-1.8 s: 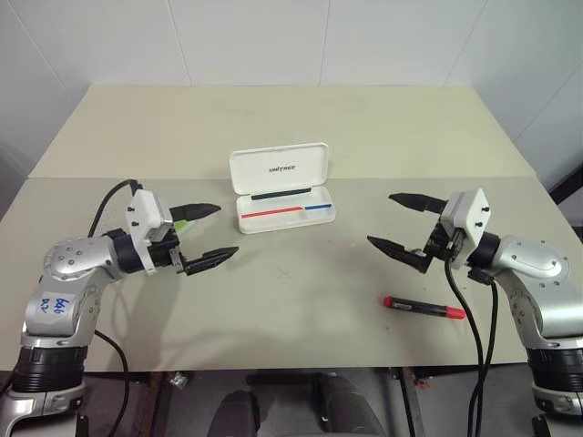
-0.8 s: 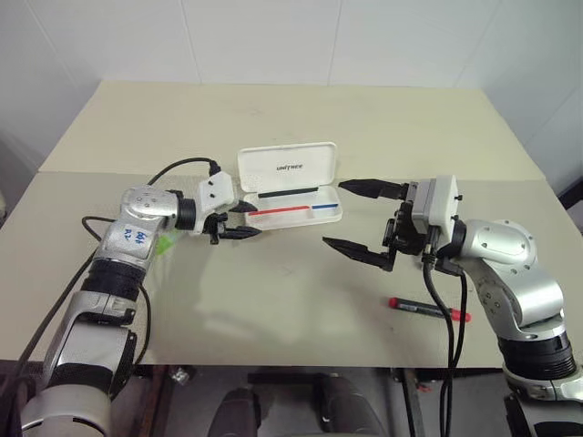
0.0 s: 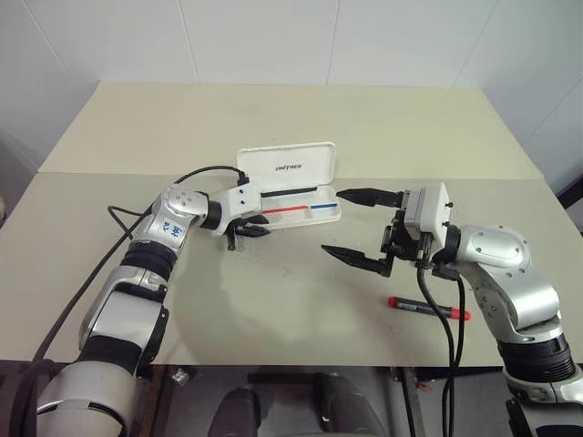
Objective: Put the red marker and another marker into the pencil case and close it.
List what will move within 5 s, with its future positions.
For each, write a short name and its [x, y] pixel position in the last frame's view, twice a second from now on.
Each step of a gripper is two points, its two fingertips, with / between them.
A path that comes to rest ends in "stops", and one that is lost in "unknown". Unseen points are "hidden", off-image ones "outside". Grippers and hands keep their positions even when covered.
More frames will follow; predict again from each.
white pencil case: [290, 186] [286, 199] [280, 217] [292, 238] [296, 245] [294, 244] [294, 244] [289, 243] [286, 243] [278, 240] [284, 244]
red and black marker: [429, 310] [430, 309] [430, 308] [430, 308] [429, 306] [428, 305] [428, 305] [425, 307] [420, 301] [406, 280] [312, 250]
green highlighter: hidden hidden [179, 233] [179, 233] [177, 234] [175, 234] [173, 235] [169, 236] [167, 237] [155, 240] [159, 236]
small gray eraser: hidden hidden [424, 259] [424, 259] [424, 257] [423, 256] [422, 255] [416, 253] [413, 251] [403, 244] [414, 250]
left gripper: [269, 221]/[271, 232] [261, 237]/[263, 246] [254, 256]/[255, 264] [262, 276]/[262, 284] [271, 281]/[270, 296] [272, 252]/[273, 289] [262, 237]/[261, 291] [254, 244]/[250, 300] [250, 243]/[245, 300] [239, 241]/[234, 296] [212, 240]/[213, 291]
right gripper: [336, 194]/[321, 246] [363, 214]/[350, 261] [383, 225]/[370, 269] [381, 222]/[367, 266] [380, 221]/[365, 266] [383, 222]/[368, 266] [405, 245]/[393, 288] [413, 270]/[407, 310] [407, 281]/[406, 313] [396, 269]/[393, 280] [302, 241]/[301, 257]

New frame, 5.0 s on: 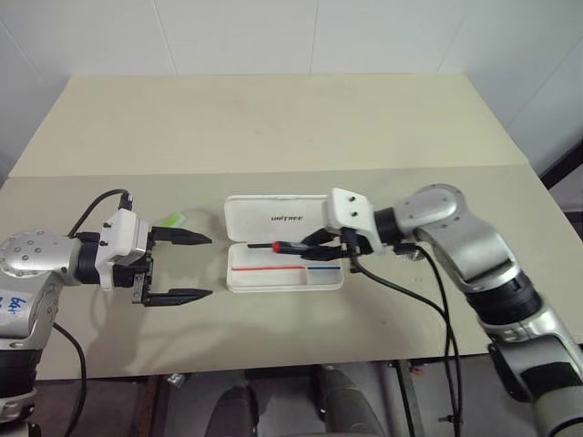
red and black marker: [312, 250] [299, 251] [287, 251] [287, 251] [287, 251] [290, 251] [291, 250] [295, 250] stops
green highlighter: [159, 236] [159, 236] [159, 236] [159, 236] [161, 236] [164, 236] [169, 239] [186, 252] [231, 262] [263, 262] [278, 264]
left gripper: [212, 240]/[213, 291] [213, 240]/[215, 291] [214, 239]/[217, 291] [205, 234]/[211, 282] [159, 216]/[182, 248] [154, 224]/[173, 243] [159, 234]/[171, 247] [177, 245]/[183, 263] [224, 253]/[223, 273] [257, 253]/[256, 272] [273, 255]/[271, 274]
right gripper: [302, 241]/[301, 257] [287, 235]/[289, 263] [273, 229]/[278, 269] [265, 225]/[271, 275] [312, 179]/[310, 235] [326, 166]/[318, 224] [329, 166]/[319, 224] [338, 172]/[328, 227] [349, 196]/[338, 248] [358, 215]/[345, 267] [363, 218]/[348, 270]

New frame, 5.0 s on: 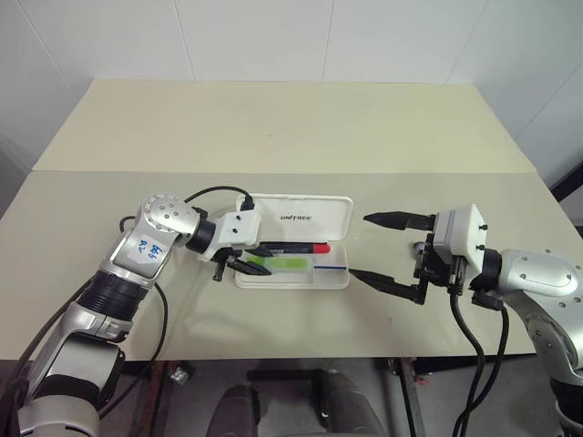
small gray eraser: [422, 251] [422, 251] [422, 251] [422, 251] [428, 250] [422, 246] [390, 253] [328, 271] stops
left gripper: [273, 255]/[271, 274] [268, 258]/[265, 276] [286, 254]/[277, 295] [271, 214]/[266, 259] [268, 187]/[265, 240] [266, 186]/[263, 240] [262, 194]/[259, 248] [257, 213]/[252, 265] [258, 214]/[253, 265] [259, 213]/[255, 266] [249, 213]/[245, 263]
right gripper: [363, 218]/[348, 270] [362, 216]/[346, 269] [358, 212]/[343, 265] [424, 229]/[394, 256] [422, 231]/[397, 257] [418, 234]/[403, 247] [386, 245]/[377, 253] [320, 267]/[315, 277] [317, 261]/[316, 282] [308, 245]/[308, 286] [316, 218]/[316, 269]

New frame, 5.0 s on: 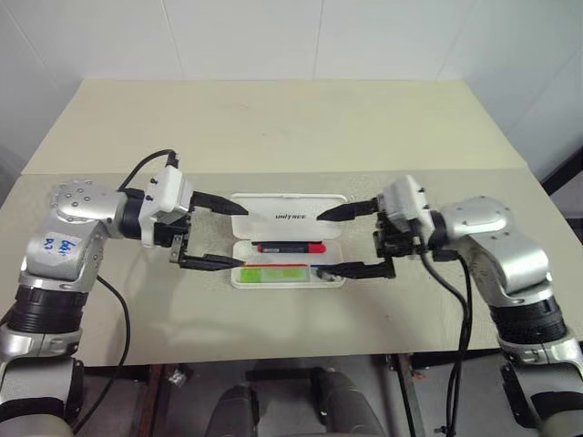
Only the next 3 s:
white pencil case: [288, 240] [288, 240] [291, 240] [291, 248] [290, 256] [291, 262] [289, 263]
left gripper: [249, 213]/[245, 263] [220, 219]/[220, 235] [228, 174]/[228, 177] [246, 197]/[246, 199] [265, 219]/[265, 222] [276, 257]/[276, 260] [284, 265]/[284, 268]
right gripper: [316, 218]/[316, 269] [373, 189]/[365, 240] [375, 179]/[367, 229] [365, 179]/[357, 228] [354, 178]/[347, 228] [348, 183]/[339, 230] [346, 190]/[335, 238]

